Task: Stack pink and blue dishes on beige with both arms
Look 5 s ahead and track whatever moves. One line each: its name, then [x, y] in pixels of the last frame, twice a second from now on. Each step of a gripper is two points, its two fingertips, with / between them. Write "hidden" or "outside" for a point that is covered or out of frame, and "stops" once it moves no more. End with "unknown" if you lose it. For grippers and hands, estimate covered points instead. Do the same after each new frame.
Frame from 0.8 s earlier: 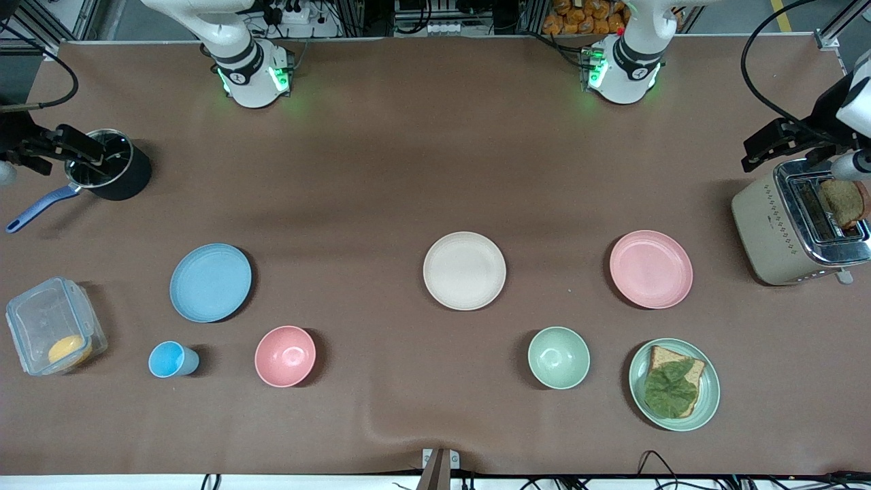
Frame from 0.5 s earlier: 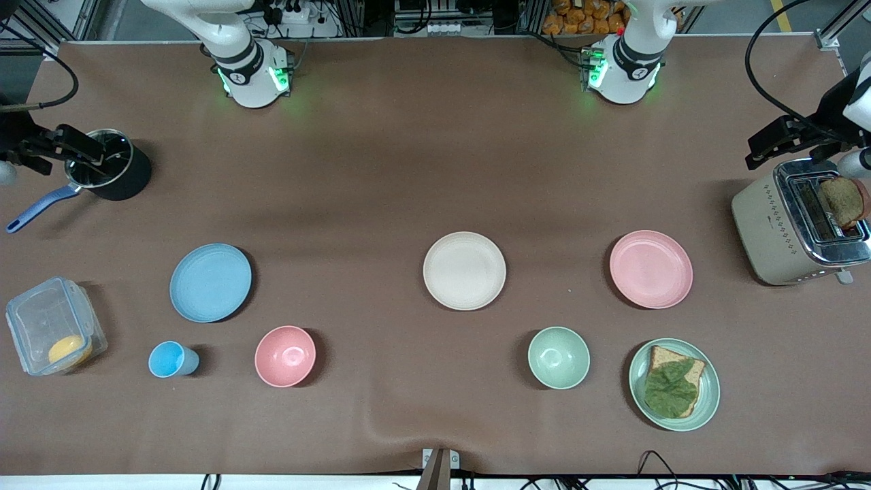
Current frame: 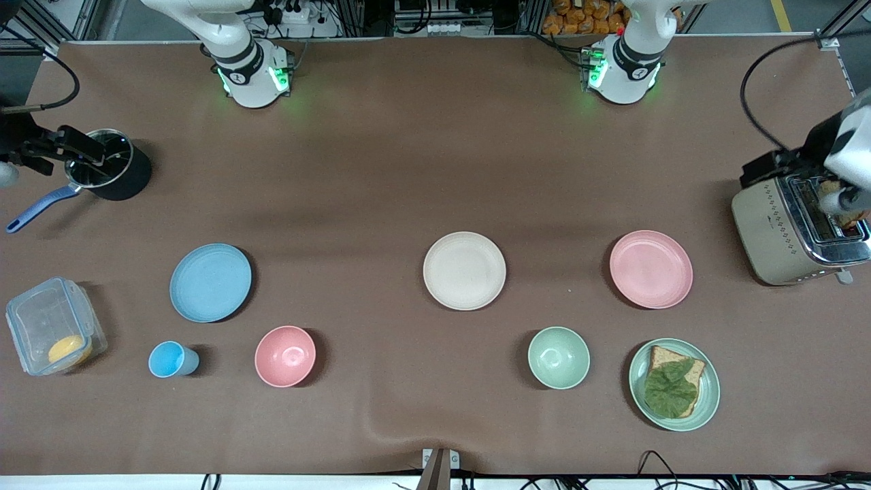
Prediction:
pink plate: [651, 270] [651, 270] [651, 270] [651, 270] [649, 270] [641, 272] [629, 274] [537, 268] [483, 263] [469, 265] [466, 269]
blue plate: [211, 283] [211, 283] [211, 283] [211, 283] [211, 283] [212, 282] [213, 282] [213, 272] [251, 270] [289, 273] [321, 275]
robot's left gripper: [745, 183]/[798, 175] [706, 230]/[747, 222] [692, 249]/[726, 240] [671, 261]/[702, 253] [676, 261]/[693, 256] [692, 265]/[695, 264] [668, 266]/[669, 265] [573, 253]/[574, 252] [511, 249]/[512, 248] [502, 249]/[504, 248] [496, 254]/[501, 252]
robot's right gripper: [55, 171]/[108, 170] [88, 209]/[135, 209] [130, 271]/[168, 272] [162, 279]/[196, 281] [172, 278]/[196, 279] [182, 279]/[187, 279] [172, 277]/[175, 277] [163, 269]/[165, 269] [201, 266]/[203, 266] [258, 264]/[260, 264] [285, 263]/[286, 263]

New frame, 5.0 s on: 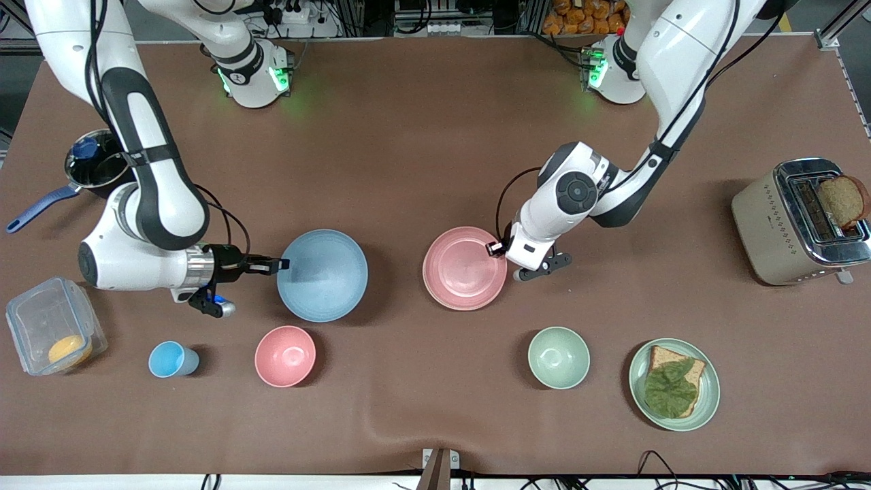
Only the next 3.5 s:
blue plate: [323, 275] [365, 276] [425, 271] [441, 270] [455, 269] [464, 268] stops
robot's left gripper: [495, 254]/[502, 252] [510, 286]/[542, 276] [623, 273]/[670, 260] [727, 214]/[785, 203] [742, 190]/[799, 179] [740, 179]/[796, 171] [743, 178]/[800, 170] [746, 170]/[803, 162]
robot's right gripper: [286, 263]/[287, 263] [330, 261]/[331, 261] [392, 253]/[393, 254] [424, 247]/[426, 248] [432, 248]/[433, 249] [419, 245]/[440, 256] [341, 244]/[373, 257] [246, 254]/[280, 259]

